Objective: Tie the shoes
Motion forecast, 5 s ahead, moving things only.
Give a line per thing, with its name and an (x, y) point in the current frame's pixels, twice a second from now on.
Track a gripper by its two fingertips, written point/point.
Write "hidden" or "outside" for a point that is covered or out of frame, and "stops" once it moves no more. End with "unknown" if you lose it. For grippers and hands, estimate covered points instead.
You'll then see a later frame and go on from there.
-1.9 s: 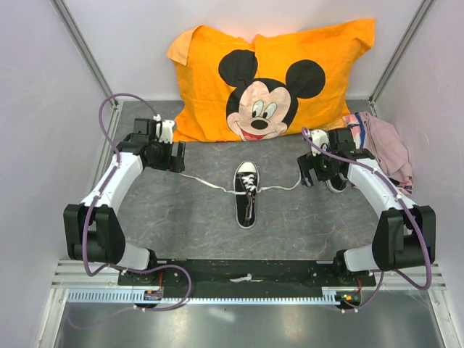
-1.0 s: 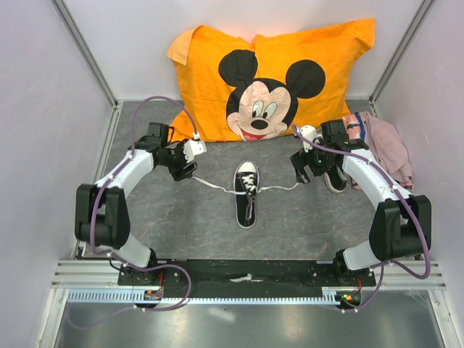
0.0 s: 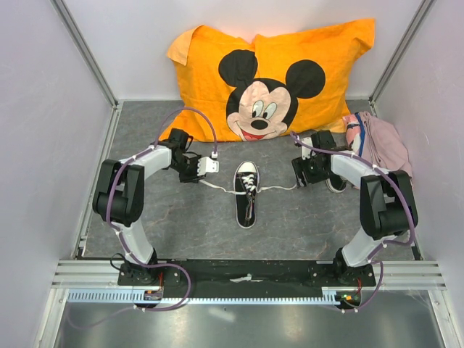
white shoelace: (244, 186) (244, 186) (244, 186) (244, 186) (244, 185) (237, 191) (232, 194) (233, 189) stops
robot's left gripper: (199, 177)/(198, 182) (200, 182)/(200, 183) (199, 186)/(199, 187) (199, 187)/(199, 187) (200, 193)/(200, 193) (198, 210)/(198, 210) (198, 218)/(198, 218) (216, 170)/(216, 170) (220, 161)/(220, 161) (205, 167)/(209, 173) (209, 193)/(209, 202)
robot's right gripper: (298, 186)/(311, 182) (296, 182)/(307, 179) (291, 180)/(305, 180) (294, 177)/(294, 177) (264, 143)/(264, 143) (204, 172)/(204, 172) (200, 183)/(207, 175) (249, 157)/(257, 150) (247, 175)/(251, 169) (251, 178)/(255, 173) (257, 176)/(261, 172)

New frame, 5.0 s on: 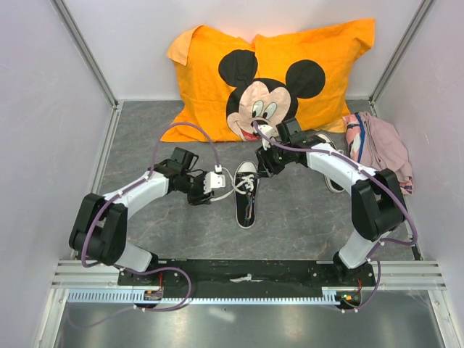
white shoelace: (233, 186) (234, 186) (236, 186) (240, 184) (242, 183) stops
robot's left gripper: (211, 194)/(211, 203) (216, 203)/(216, 204) (221, 199)/(221, 199) (234, 184)/(234, 184) (240, 183)/(240, 183) (240, 183)/(240, 183) (246, 183)/(246, 183) (251, 180)/(251, 180) (253, 184)/(253, 184) stops
robot's right gripper: (258, 176)/(262, 172) (259, 175)/(264, 171) (257, 177)/(263, 174) (253, 179)/(258, 176) (251, 180)/(253, 179) (251, 179)/(251, 179) (251, 178)/(251, 178) (252, 179)/(252, 179) (252, 179)/(252, 179) (253, 180)/(253, 180) (262, 177)/(265, 177)

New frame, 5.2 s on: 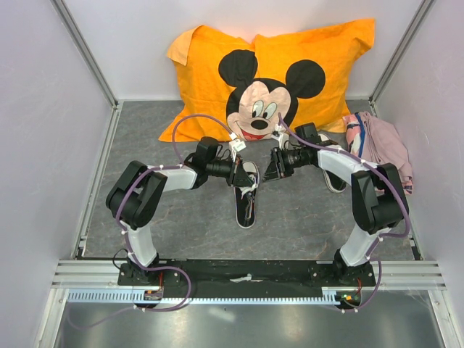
robot's left gripper: (256, 185)/(256, 185) (255, 185)/(255, 185) (255, 184)/(255, 184) (256, 185)/(256, 185) (254, 182)/(254, 183) (241, 178)/(243, 180) (213, 164)/(217, 171) (219, 174)/(219, 175) (191, 175)/(191, 175) (186, 176)/(186, 176) (199, 184)/(199, 184)
robot's right gripper: (262, 180)/(264, 180) (258, 186)/(261, 185) (256, 188)/(258, 187) (256, 187)/(257, 187) (256, 184)/(256, 184) (261, 180)/(261, 180) (265, 179)/(265, 179) (269, 180)/(269, 180) (276, 177)/(276, 177) (286, 178)/(286, 178) (288, 175)/(288, 175)

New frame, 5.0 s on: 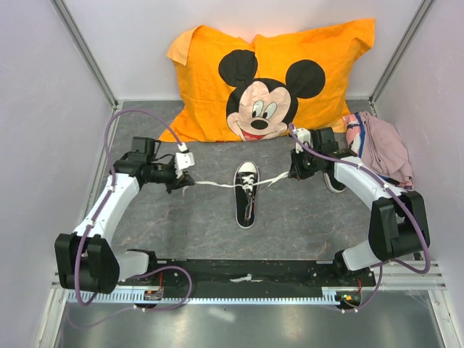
white shoelace: (244, 183) (258, 183) (260, 186) (254, 189) (253, 189) (253, 189) stops
robot's left gripper: (196, 183)/(196, 183) (273, 203)/(273, 203) (271, 182)/(270, 192) (242, 156)/(245, 167) (243, 163)/(246, 173) (244, 165)/(244, 165) (242, 167)/(242, 167) (238, 166)/(238, 166) (233, 164)/(233, 164) (220, 163)/(220, 163) (211, 163)/(211, 163)
robot's right gripper: (289, 175)/(289, 175) (283, 172)/(283, 172) (277, 168)/(277, 168) (254, 161)/(254, 161) (246, 165)/(246, 165) (252, 172)/(257, 165) (265, 209)/(271, 193) (270, 211)/(272, 204) (281, 201)/(281, 201) (293, 198)/(293, 198) (297, 201)/(297, 201)

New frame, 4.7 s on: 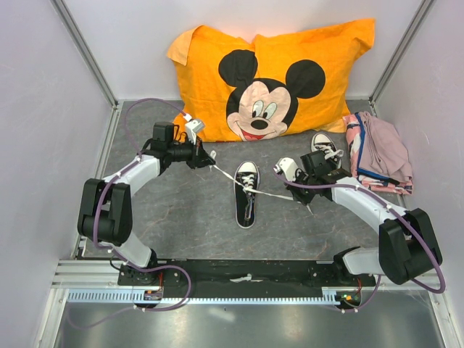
robot's left gripper: (215, 162)/(215, 162) (210, 166)/(210, 166) (201, 170)/(201, 170) (204, 177)/(204, 177) (202, 178)/(205, 178) (206, 179)/(210, 183) (214, 188)/(215, 190) (192, 183)/(192, 183) (201, 183)/(204, 189) (207, 188)/(207, 188) (188, 181)/(188, 181)
robot's right gripper: (294, 199)/(294, 199) (299, 203)/(299, 203) (301, 201)/(301, 201) (295, 197)/(295, 197) (290, 191)/(291, 190) (288, 195)/(298, 180) (293, 201)/(302, 186) (298, 195)/(300, 192) (301, 193)/(301, 193) stops

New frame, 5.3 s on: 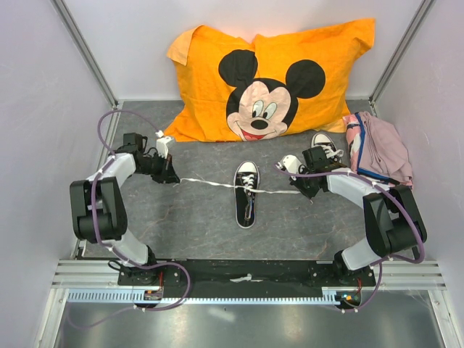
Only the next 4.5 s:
robot's left gripper: (180, 181)/(180, 181) (186, 188)/(186, 188) (181, 184)/(188, 183) (197, 187)/(203, 199) (195, 187)/(195, 187) (186, 197)/(186, 197) (186, 197)/(186, 197) (178, 181)/(186, 184) (191, 152)/(200, 175) (221, 191)/(219, 204)
robot's right gripper: (303, 193)/(303, 193) (303, 193)/(303, 193) (303, 194)/(303, 194) (302, 194)/(302, 194) (302, 193)/(302, 193) (303, 193)/(303, 193) (300, 192)/(300, 192) (292, 195)/(305, 178) (280, 159)/(295, 138) (272, 186)/(279, 164)

